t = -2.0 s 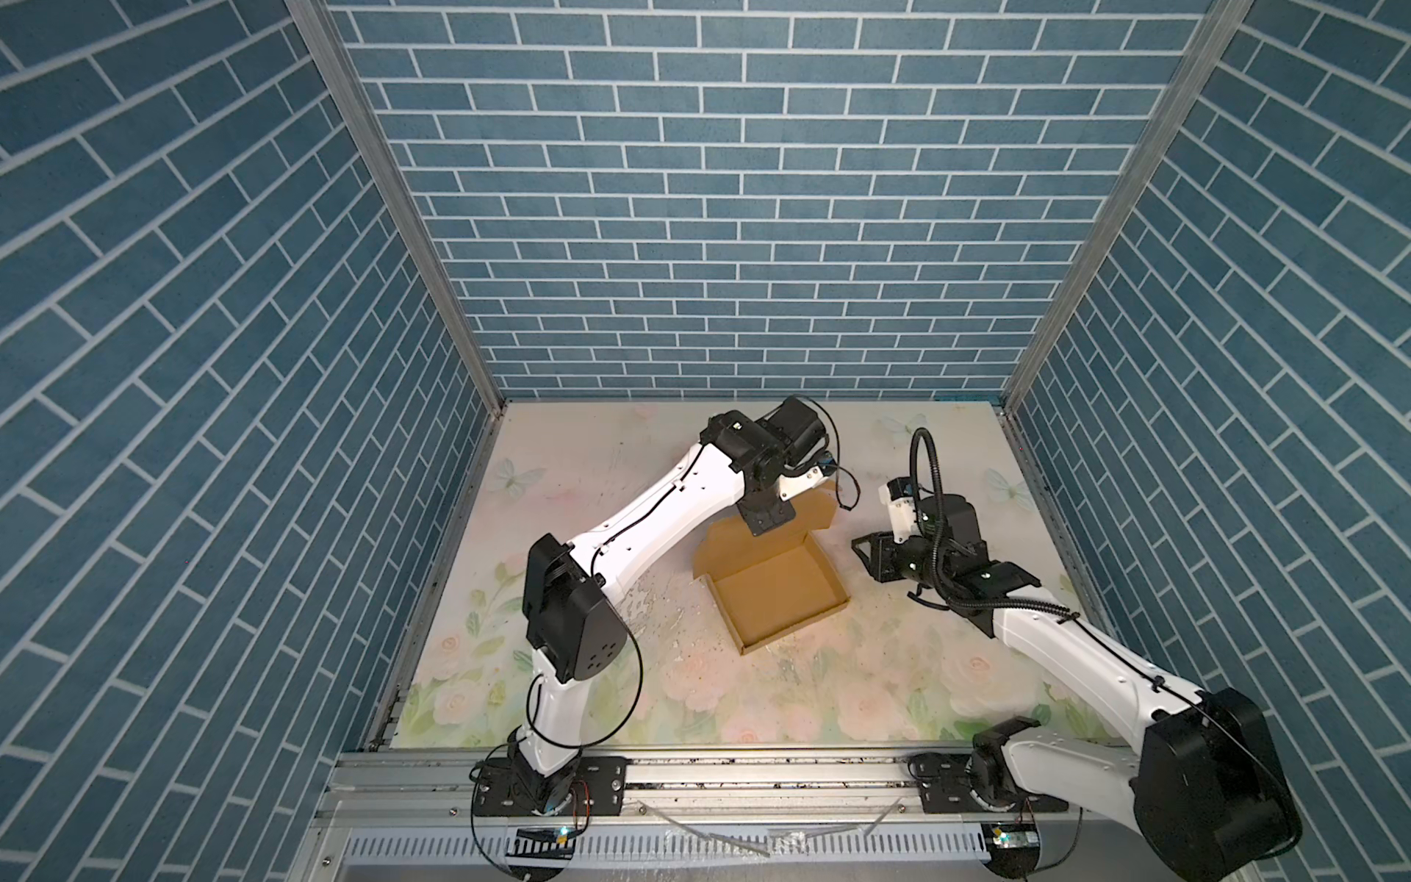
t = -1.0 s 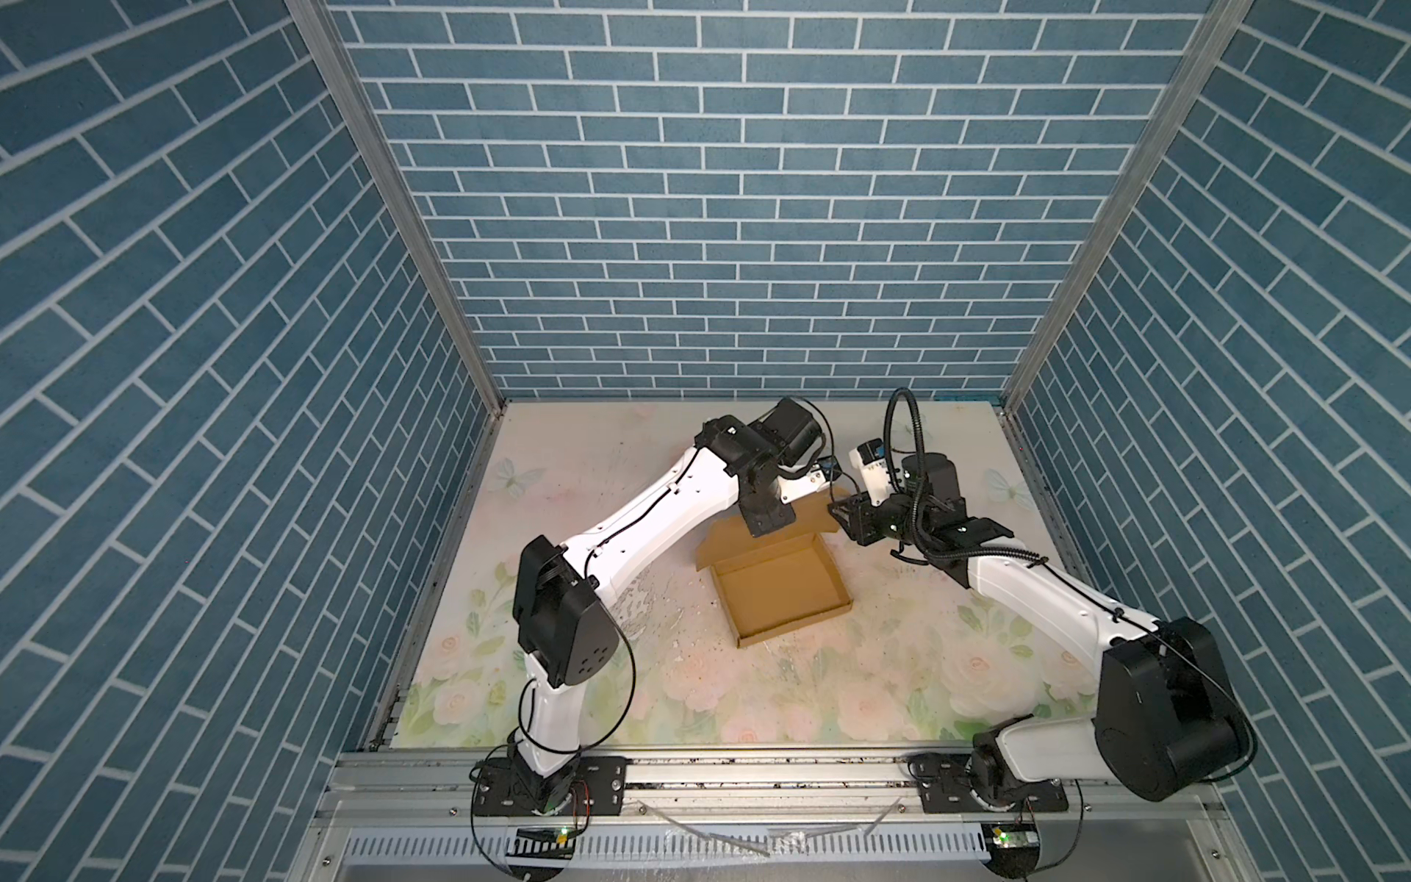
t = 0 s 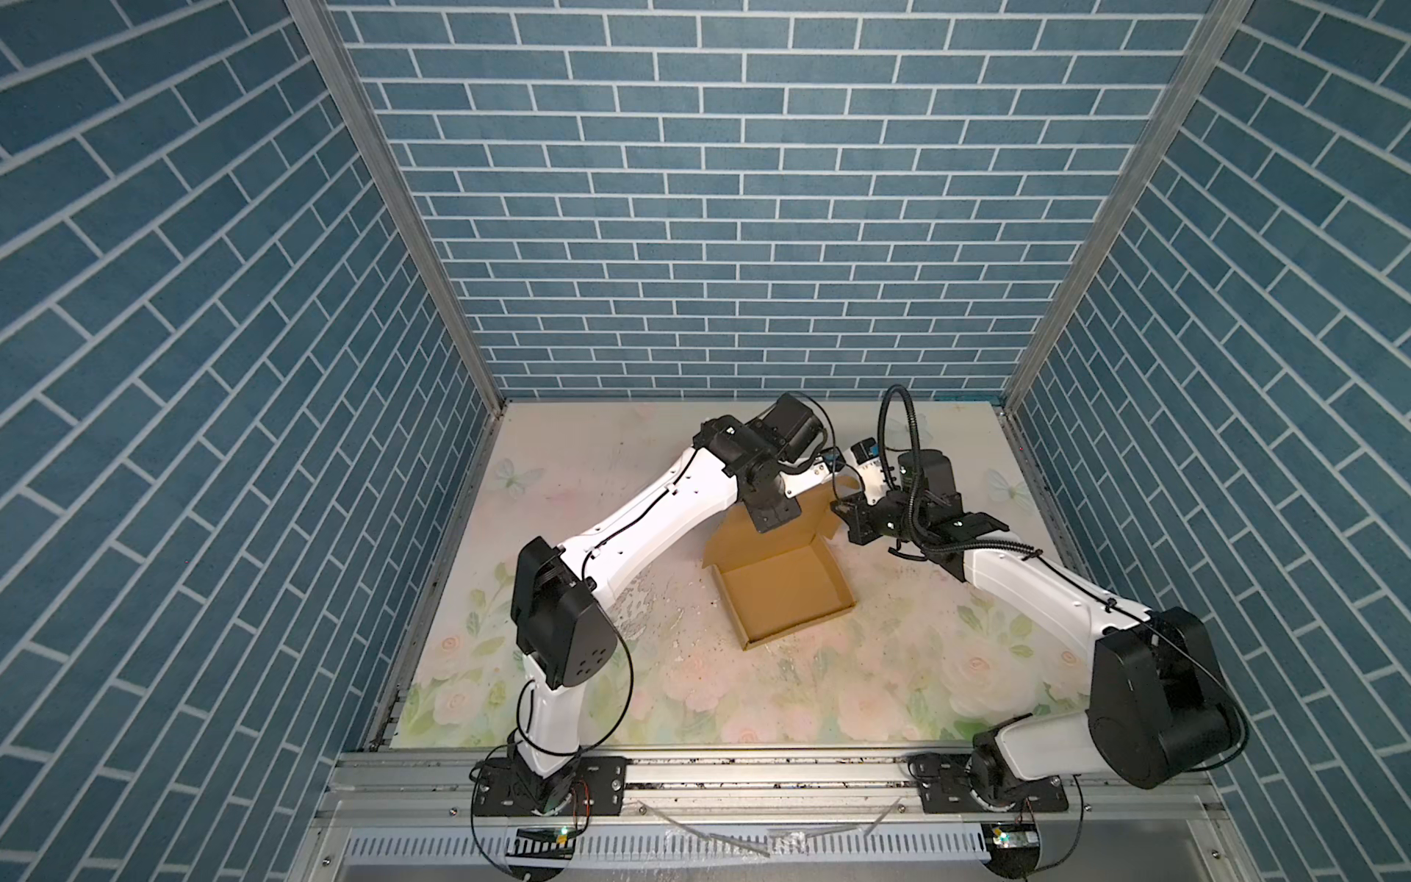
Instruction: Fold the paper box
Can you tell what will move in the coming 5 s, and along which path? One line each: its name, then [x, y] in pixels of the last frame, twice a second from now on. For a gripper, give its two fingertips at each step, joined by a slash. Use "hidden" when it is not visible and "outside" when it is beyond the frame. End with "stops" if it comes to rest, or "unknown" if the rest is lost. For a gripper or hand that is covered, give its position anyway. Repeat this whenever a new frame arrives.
robot's left gripper: [773, 502]/[775, 507] [741, 481]/[754, 502] [682, 494]/[704, 513] [686, 501]/[706, 513] [706, 502]/[716, 508] [712, 512]/[714, 513] [709, 515]/[711, 515] stops
robot's right gripper: [833, 505]/[834, 505] [837, 512]/[837, 512] [838, 516]/[840, 515] [839, 516]/[840, 516] [839, 517]/[840, 516] [838, 520]/[839, 519] [831, 524]/[837, 521] [829, 526]/[837, 523] stops

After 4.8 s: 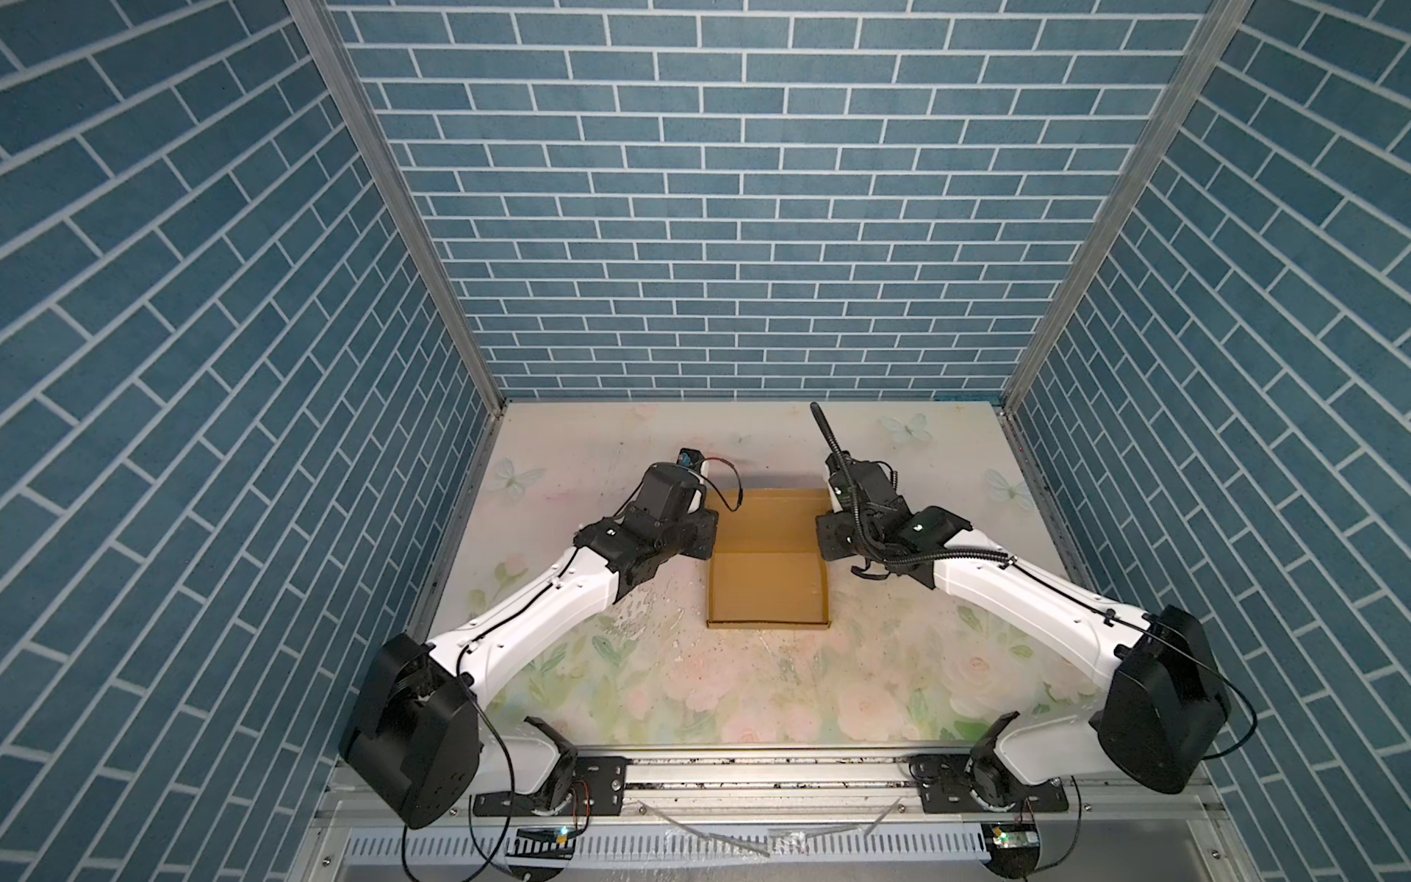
brown cardboard box: [769, 560] [763, 567] [761, 574] [761, 581] [757, 588] stops
robot's left gripper: [706, 519]/[707, 519] [704, 527]/[705, 527] [703, 535]/[704, 535] [704, 547]/[705, 547] [702, 561]/[703, 561] [696, 572]/[697, 572] [695, 583]/[696, 583] [696, 588]/[697, 588] [693, 594]/[694, 595] stops
robot's right gripper: [824, 526]/[828, 525] [820, 536]/[822, 535] [818, 543]/[820, 543] [817, 550]/[819, 550] [814, 565]/[817, 564] [808, 573]/[812, 573] [805, 594]/[810, 593] [804, 605]/[817, 601] [815, 618]/[831, 613] [823, 634]/[838, 626] [809, 573]/[825, 567]

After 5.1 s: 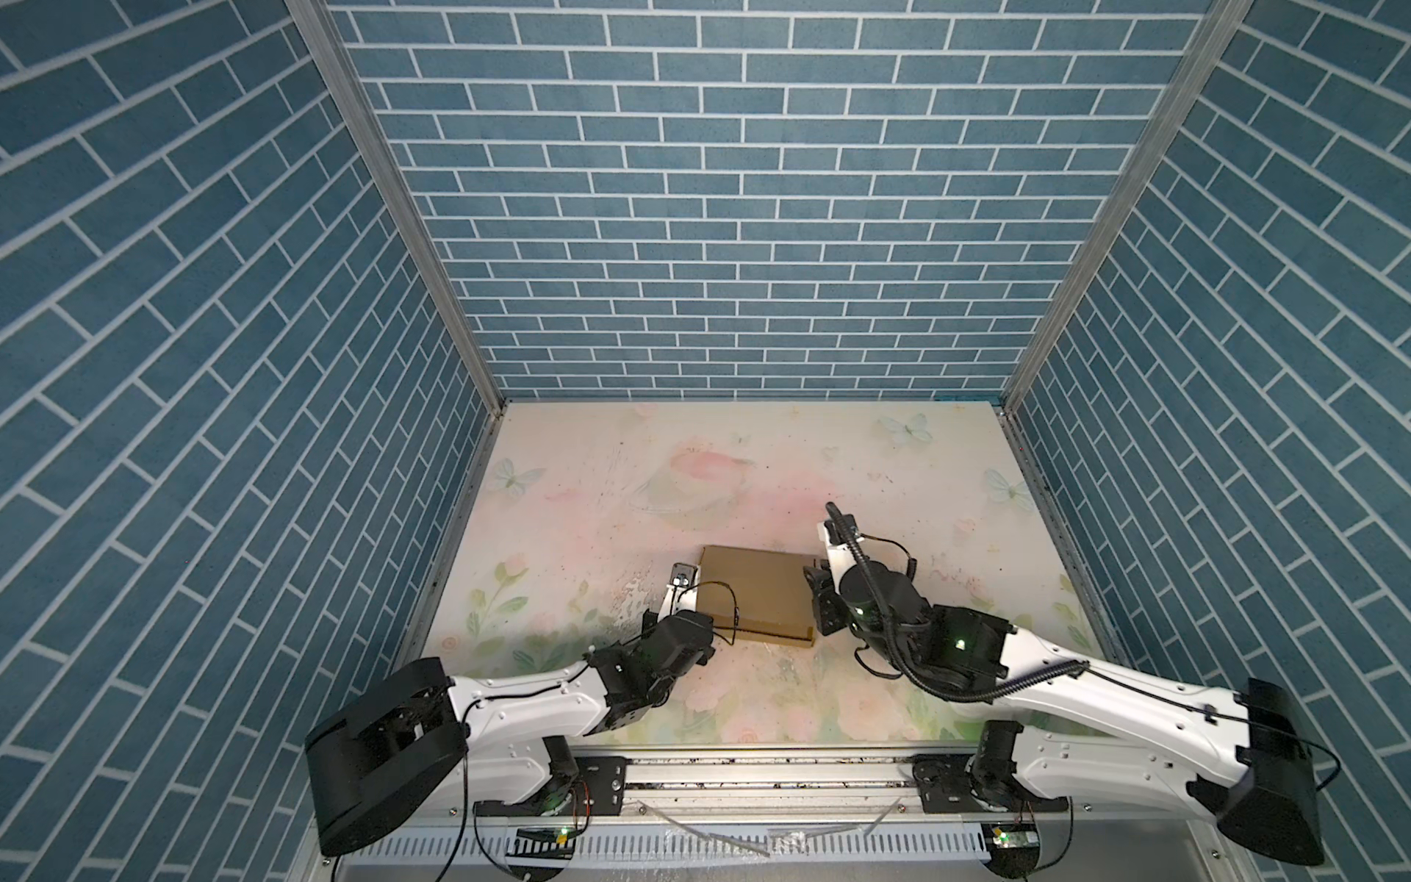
robot's left gripper: [695, 605]/[696, 605] [687, 613]/[693, 615] [680, 616]/[696, 621] [669, 627]/[690, 632] [626, 636]/[650, 637] [622, 625]/[655, 628] [646, 597]/[673, 598] [678, 580]/[698, 583] stops
robot's right gripper: [804, 571]/[819, 565] [765, 589]/[776, 583] [759, 585]/[770, 580] [761, 585]/[771, 580] [768, 596]/[777, 592] [773, 607]/[781, 603] [781, 603]/[793, 598] [796, 594]/[810, 589] stops

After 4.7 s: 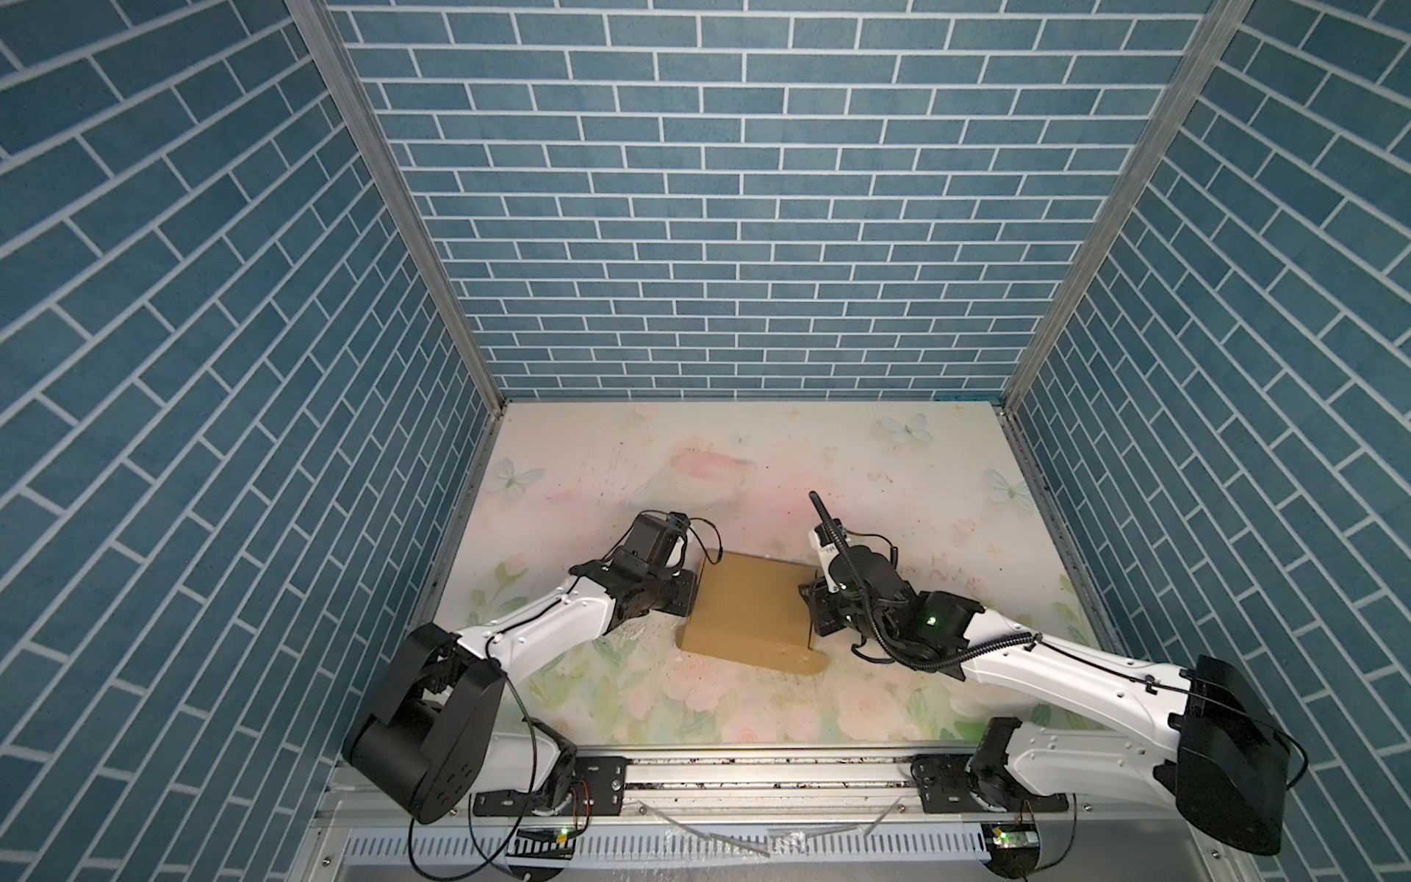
robot's right gripper: [801, 588]/[815, 583] [802, 587]/[816, 582] [808, 589]/[831, 584] [823, 594]/[859, 595] [811, 594]/[845, 605] [802, 595]/[833, 611] [791, 598]/[820, 616] [778, 595]/[803, 613] [770, 590]/[790, 606] [764, 580]/[782, 596] [763, 581]/[779, 596]

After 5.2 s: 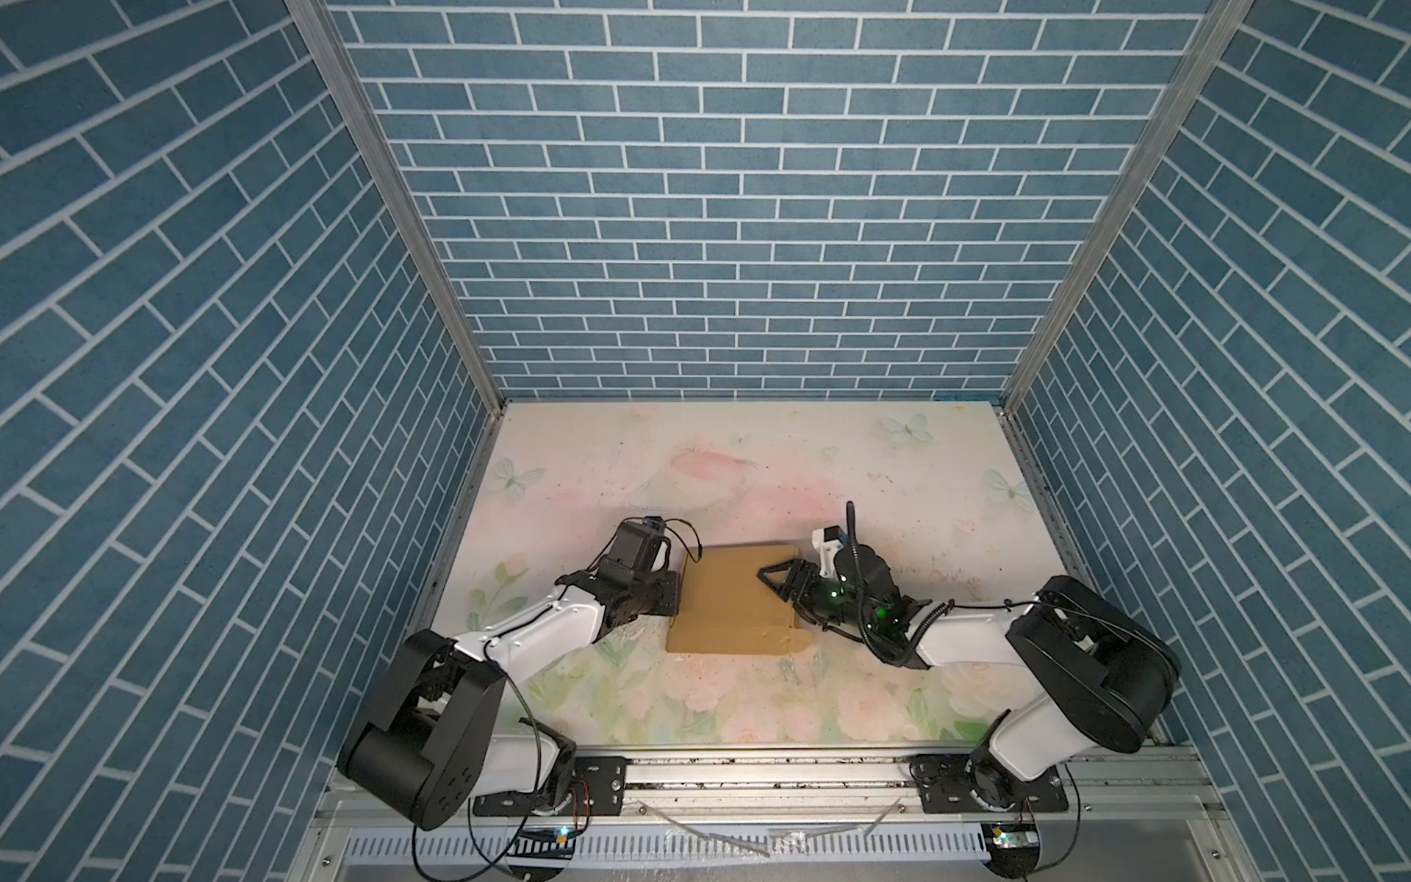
brown cardboard box: [739, 600] [736, 598] [732, 593] [735, 587] [759, 566] [798, 536] [804, 518] [805, 507] stops
robot's left gripper: [668, 590]/[682, 591] [668, 587]/[683, 588] [684, 575]/[702, 576] [665, 526]/[698, 530] [652, 521]/[691, 525] [679, 516]/[712, 518] [712, 500]/[738, 501] [733, 489]/[746, 488] [760, 493]/[769, 496] [770, 488]/[775, 490] [771, 490]/[775, 490]
robot's right gripper: [759, 574]/[774, 589] [757, 574]/[771, 588] [754, 573]/[765, 583] [755, 570]/[765, 580] [783, 542]/[793, 550] [823, 511]/[830, 519] [837, 483]/[841, 489] [833, 480]/[835, 485] [831, 471]/[831, 475] stops

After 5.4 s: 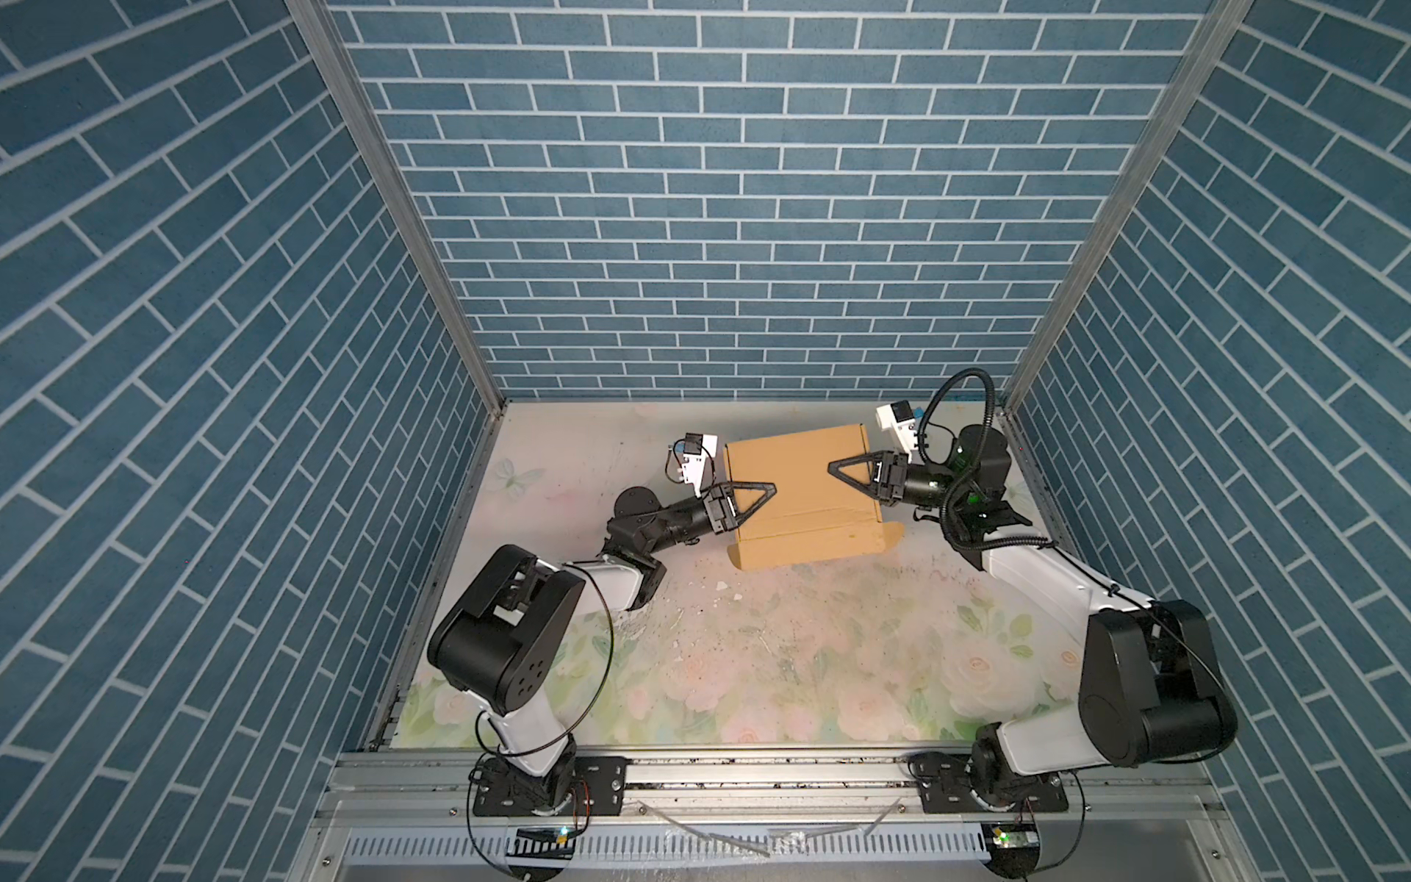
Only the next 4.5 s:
brown cardboard box: [805, 498] [797, 490] [766, 473] [733, 458] [717, 463] [717, 505] [721, 531] [726, 538] stops
robot's left gripper: [771, 489]/[775, 489] [770, 486]/[773, 487] [727, 467]/[729, 464] [703, 457]/[704, 444] [688, 470]/[693, 449] [683, 509]/[688, 486] [685, 529]/[693, 505] [688, 536]/[696, 512] stops
robot's right gripper: [828, 467]/[828, 472] [830, 462]/[831, 471] [860, 459]/[868, 465] [871, 468]/[893, 460] [836, 524]/[859, 501] [819, 564]/[838, 530] [812, 582]/[828, 544] [791, 590]/[804, 550] [778, 590]/[790, 550] [775, 584]/[788, 544]

